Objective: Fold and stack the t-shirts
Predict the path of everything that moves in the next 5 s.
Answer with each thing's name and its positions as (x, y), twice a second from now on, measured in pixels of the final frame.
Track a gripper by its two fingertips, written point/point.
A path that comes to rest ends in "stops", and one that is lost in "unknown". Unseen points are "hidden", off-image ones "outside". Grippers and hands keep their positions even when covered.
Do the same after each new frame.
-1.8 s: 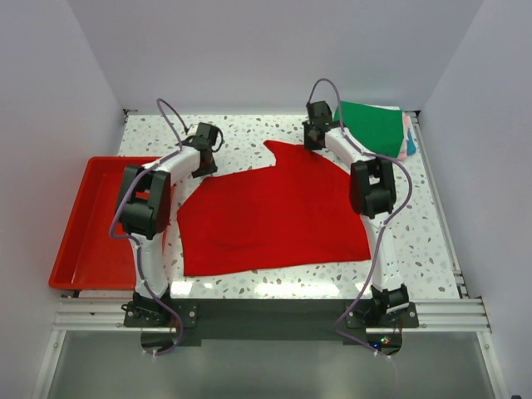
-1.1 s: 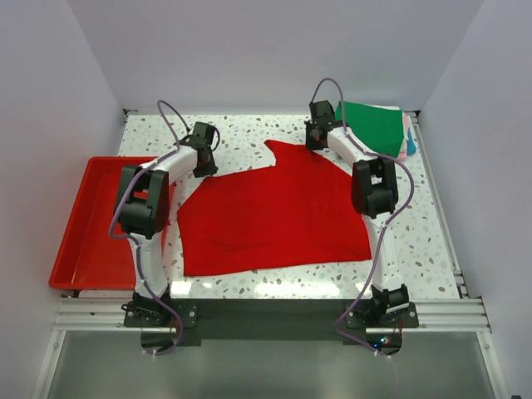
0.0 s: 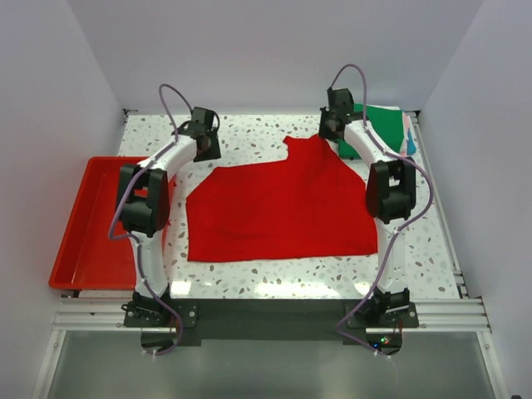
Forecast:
red t-shirt: (284, 205) (284, 205) (283, 206) (284, 210) (286, 224) stops
robot's left gripper: (205, 159)/(216, 158) (216, 167)/(217, 167) (210, 163)/(210, 163) (206, 169)/(206, 169) (205, 205)/(206, 204) (199, 198)/(212, 192) (204, 191)/(215, 187) (207, 192)/(216, 189) (210, 195)/(214, 194) (209, 186)/(209, 186) (187, 211)/(187, 211)
robot's right gripper: (323, 135)/(323, 135) (322, 135)/(322, 135) (325, 144)/(325, 144) (340, 155)/(340, 155) (346, 206)/(347, 206) (332, 184)/(342, 187) (320, 187)/(331, 188) stops

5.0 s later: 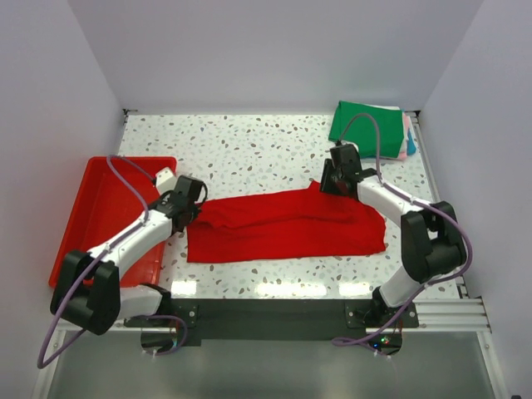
robot's left gripper: (187, 213)/(187, 213) (179, 228)/(183, 225) (176, 226)/(183, 222) (174, 221)/(181, 217) (180, 219)/(187, 215) (194, 214)/(200, 210) (199, 206)/(206, 203) (202, 207)/(208, 204) (202, 207)/(208, 204) (208, 199)/(217, 196) (238, 212)/(243, 212)
robot's right gripper: (322, 188)/(331, 189) (324, 189)/(334, 191) (320, 186)/(330, 188) (324, 190)/(324, 190) (330, 191)/(330, 191) (328, 227)/(337, 228) (330, 210)/(341, 211) (338, 220)/(338, 220) (350, 230)/(350, 230) (341, 217)/(357, 223) (329, 207)/(344, 212)

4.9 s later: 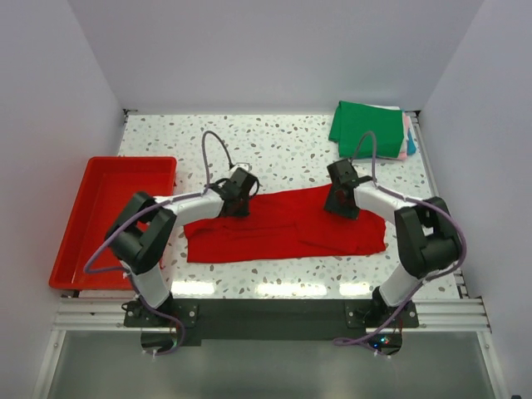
red t-shirt: (287, 224) (265, 229) (236, 226) (235, 226) (255, 215) (272, 204) (278, 200) stops
robot's left gripper: (236, 211)/(242, 211) (232, 242)/(238, 242) (240, 213)/(253, 211) (250, 225)/(252, 226) (267, 221)/(269, 222) (293, 197)/(306, 198) (268, 197)/(273, 197) (248, 267)/(256, 268) (248, 271)/(256, 273) (252, 273)/(252, 273) (249, 270)/(249, 270)
robot's right gripper: (331, 210)/(346, 215) (298, 185)/(312, 185) (258, 171)/(280, 163) (284, 171)/(297, 172) (288, 160)/(291, 160) (293, 138)/(314, 140) (308, 166)/(325, 168) (308, 252)/(320, 251) (307, 264)/(318, 263) (314, 267)/(314, 267) (323, 268)/(323, 268)

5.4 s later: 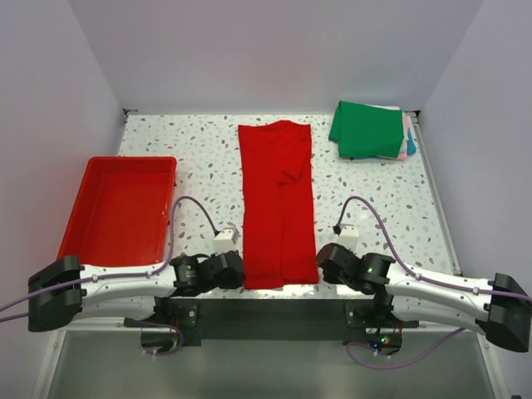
red t-shirt: (278, 205) (278, 205) (278, 205) (278, 205) (278, 205) (278, 205) (278, 208) (275, 220) (275, 202) (275, 190) (275, 187)
robot's left gripper: (243, 276)/(244, 276) (256, 266)/(261, 267) (277, 274)/(280, 275) (267, 264)/(278, 266) (235, 279)/(246, 278) (244, 279)/(252, 278) (250, 281)/(250, 281) (248, 295)/(248, 295) (245, 252)/(245, 252) (247, 204)/(247, 204) (247, 195)/(247, 195)
robot's right gripper: (324, 271)/(327, 271) (318, 268)/(323, 268) (307, 269)/(312, 269) (314, 272)/(327, 272) (315, 275)/(328, 276) (313, 275)/(322, 277) (315, 277)/(315, 277) (309, 291)/(309, 291) (309, 247)/(309, 247) (302, 204)/(302, 204) (305, 193)/(305, 193)

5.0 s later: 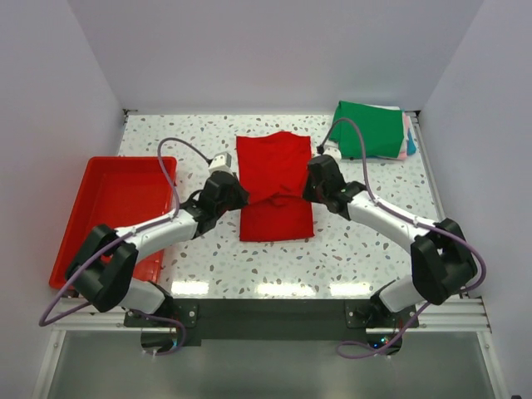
red t-shirt: (275, 187) (275, 184) (275, 184) (274, 186) (269, 198) (268, 203) stops
robot's left gripper: (247, 193)/(247, 193) (235, 181)/(249, 176) (256, 190)/(256, 190) (255, 224)/(255, 224) (252, 238)/(252, 238) (254, 222)/(254, 221) (252, 199)/(252, 199) (247, 201)/(247, 201) (243, 205)/(245, 204) (223, 225)/(237, 221) (228, 257)/(241, 253)
robot's right gripper: (305, 191)/(305, 191) (298, 171)/(313, 175) (295, 195)/(306, 196) (305, 235)/(310, 235) (309, 246)/(311, 247) (294, 231)/(297, 231) (269, 202)/(270, 203) (289, 207)/(289, 208) (307, 212)/(310, 213) (311, 246)/(321, 248) (310, 248)/(319, 250)

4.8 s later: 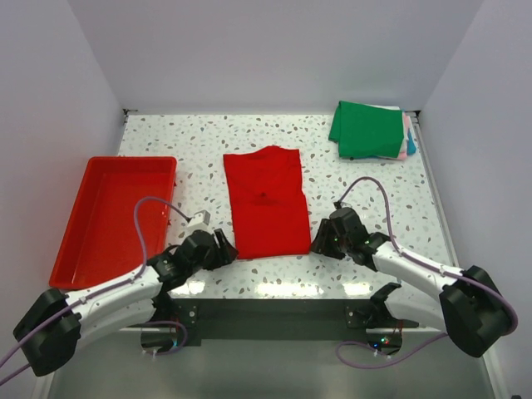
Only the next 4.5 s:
red t-shirt: (268, 203) (268, 203) (268, 205) (269, 212) (273, 218) (270, 208) (269, 201) (266, 194) stops
robot's left gripper: (223, 256)/(237, 252) (235, 257)/(243, 254) (241, 257)/(241, 257) (243, 270)/(243, 270) (246, 251)/(246, 251) (239, 211)/(239, 211) (228, 169)/(234, 167) (218, 173)/(230, 167) (244, 206)/(246, 206) (245, 195)/(253, 194)
robot's right gripper: (310, 248)/(320, 250) (308, 246)/(316, 248) (307, 246)/(307, 246) (315, 256)/(315, 256) (324, 246)/(324, 246) (312, 199)/(312, 199) (295, 156)/(302, 158) (299, 174)/(320, 177) (285, 190)/(305, 192) (289, 194)/(289, 194)

